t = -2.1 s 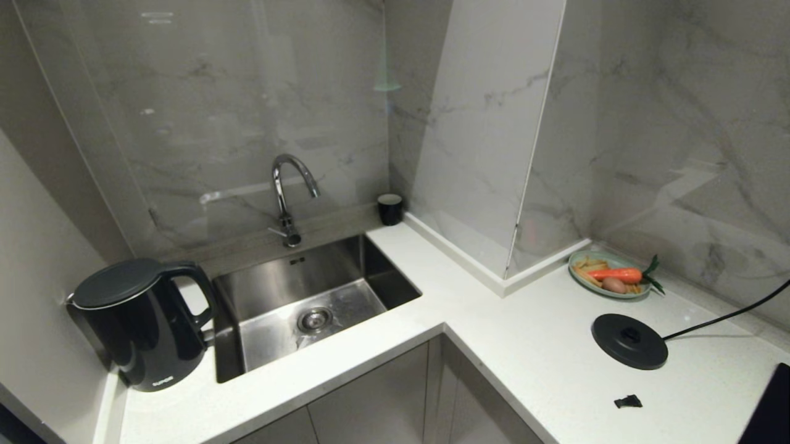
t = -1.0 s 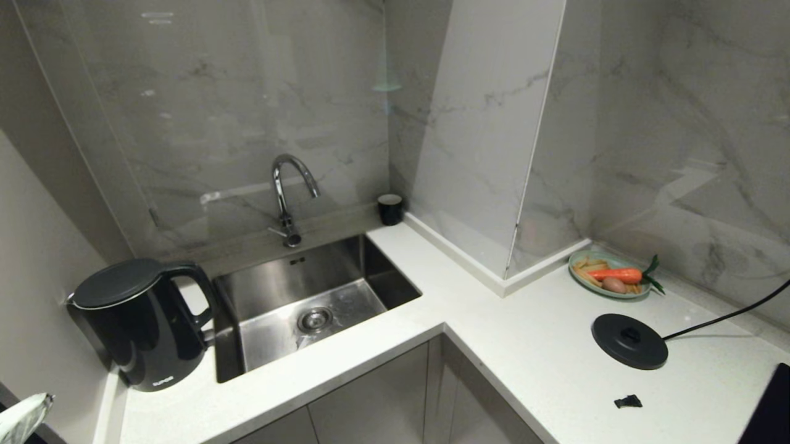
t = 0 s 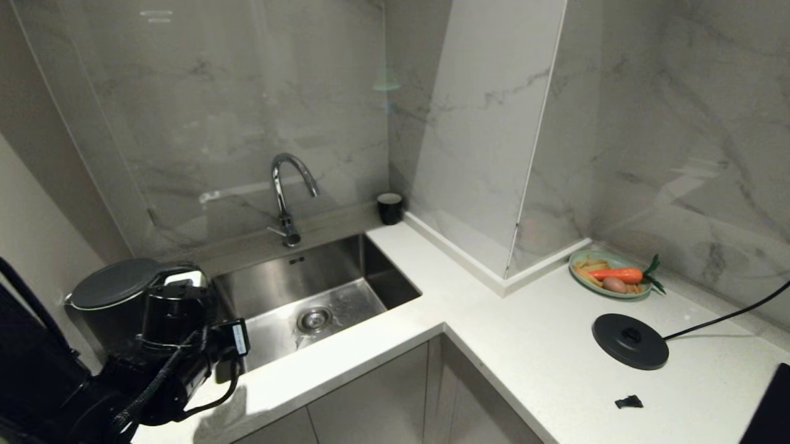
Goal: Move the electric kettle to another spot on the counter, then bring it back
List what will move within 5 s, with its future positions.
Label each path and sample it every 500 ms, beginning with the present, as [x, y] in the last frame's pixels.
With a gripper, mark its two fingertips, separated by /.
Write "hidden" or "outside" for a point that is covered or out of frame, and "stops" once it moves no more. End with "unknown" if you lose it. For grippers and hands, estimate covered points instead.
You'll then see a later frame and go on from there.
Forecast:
robot's left gripper: [220, 324]/[222, 324] [217, 324]/[229, 321] [196, 312]/[238, 299] [189, 305]/[239, 290] [192, 300]/[244, 283] [192, 288]/[244, 273] [189, 282]/[242, 267] [187, 278]/[239, 263] [184, 277]/[236, 261] [183, 277]/[235, 262] [180, 275]/[230, 261]

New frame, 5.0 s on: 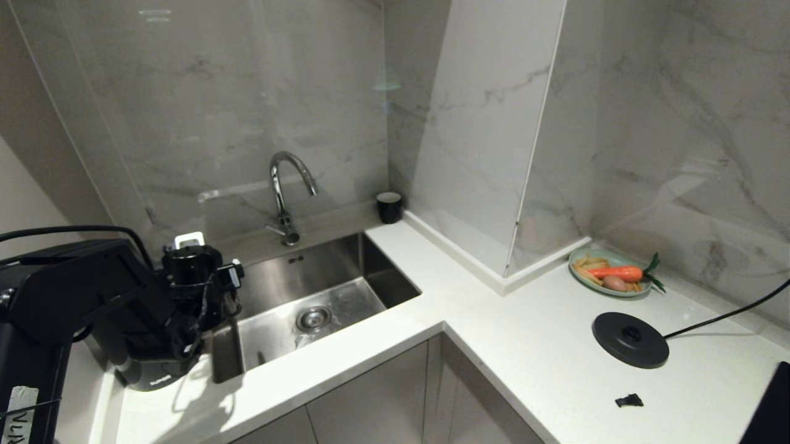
black electric kettle: [142, 324] [141, 323] [143, 317] [147, 306] [148, 293] [150, 280] [158, 277] [163, 282] [170, 282] stops
robot's left gripper: [180, 275]/[230, 261] [197, 270]/[209, 267] [192, 268]/[204, 265] [198, 248]/[210, 245] [205, 239]/[219, 236] [214, 223]/[229, 221] [236, 224]/[251, 222] [243, 227]/[258, 226] stops

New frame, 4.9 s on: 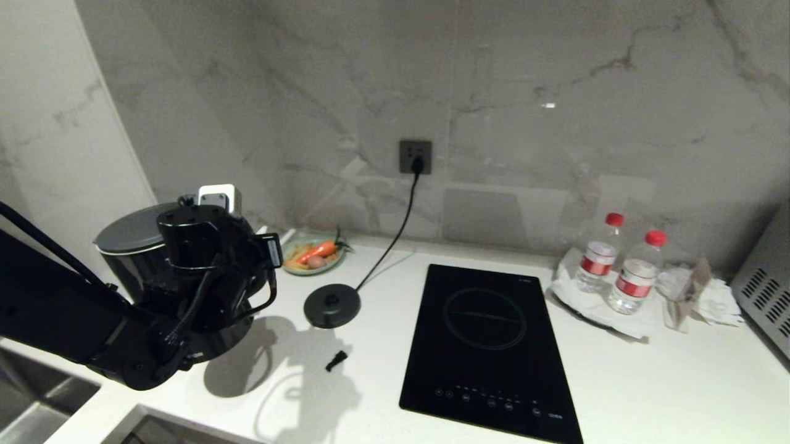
black electric kettle: [174, 281] [183, 285] [231, 265] [266, 256] [283, 259] [297, 265] [298, 266] [293, 263] [293, 260] [290, 254] [280, 250]
robot's left gripper: [246, 228]/[261, 227] [253, 230]/[268, 229] [293, 218]/[307, 217] [315, 211]/[329, 210] [332, 214]/[344, 214] [339, 223]/[350, 223] [339, 226]/[351, 227] [338, 223]/[349, 224] [339, 219]/[351, 220] [337, 213]/[349, 214] [325, 206]/[337, 207]

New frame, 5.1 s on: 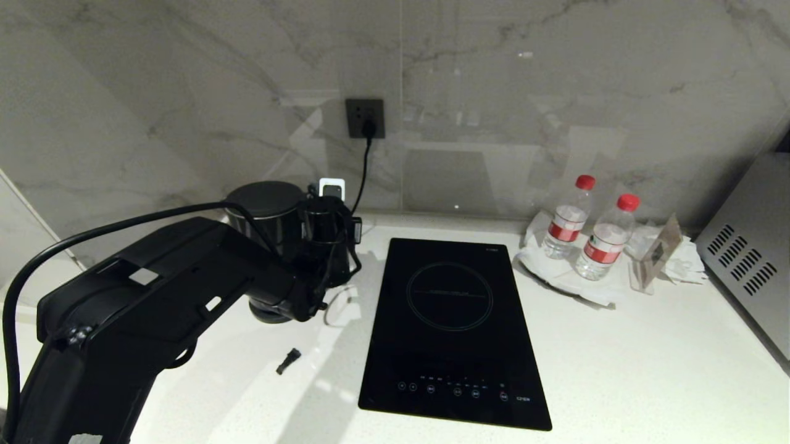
black electric kettle: [279, 249] [271, 249] [275, 250] [273, 253] [268, 254] [261, 255] stops
robot's left gripper: [323, 206]/[336, 206] [314, 214]/[325, 214] [320, 216]/[332, 216] [320, 218]/[331, 218] [310, 220]/[321, 219] [303, 221]/[317, 220] [293, 221]/[329, 218] [285, 229]/[329, 225] [293, 226]/[340, 220] [290, 234]/[337, 224] [289, 237]/[336, 225]

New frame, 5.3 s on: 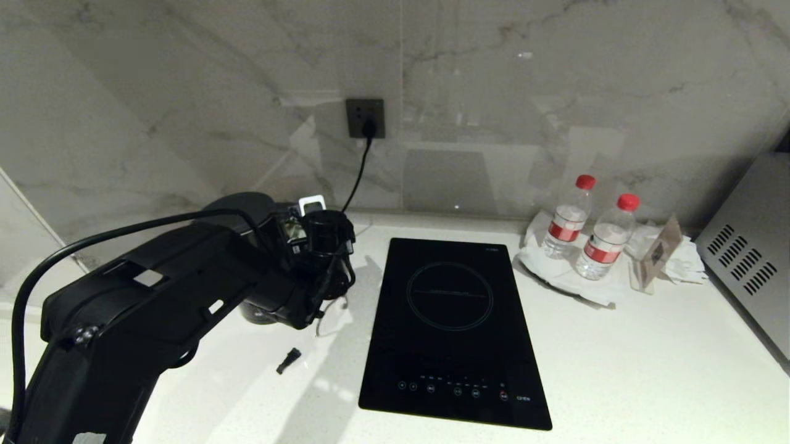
robot's left gripper: [294, 233]/[341, 222] [295, 229]/[342, 218] [290, 233]/[339, 221] [288, 235]/[337, 222] [285, 237]/[335, 223] [277, 231]/[325, 217] [289, 237]/[338, 224] [286, 232]/[334, 218] [283, 237]/[330, 221] [302, 242]/[350, 229] [295, 244]/[344, 231]

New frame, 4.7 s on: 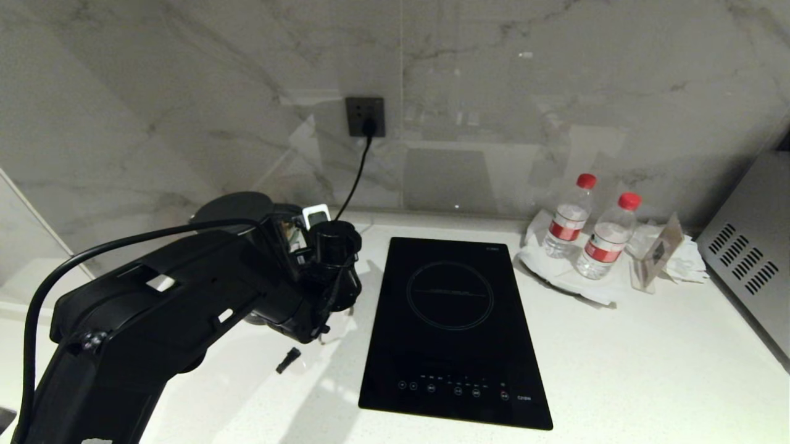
robot's left gripper: [297, 242]/[345, 228] [296, 246]/[346, 233] [291, 255]/[343, 242] [267, 265]/[323, 250] [247, 269]/[307, 254] [246, 272]/[307, 258] [289, 291]/[349, 288] [337, 284]/[390, 293] [348, 285]/[395, 299] [324, 280]/[371, 287] [320, 278]/[367, 283]

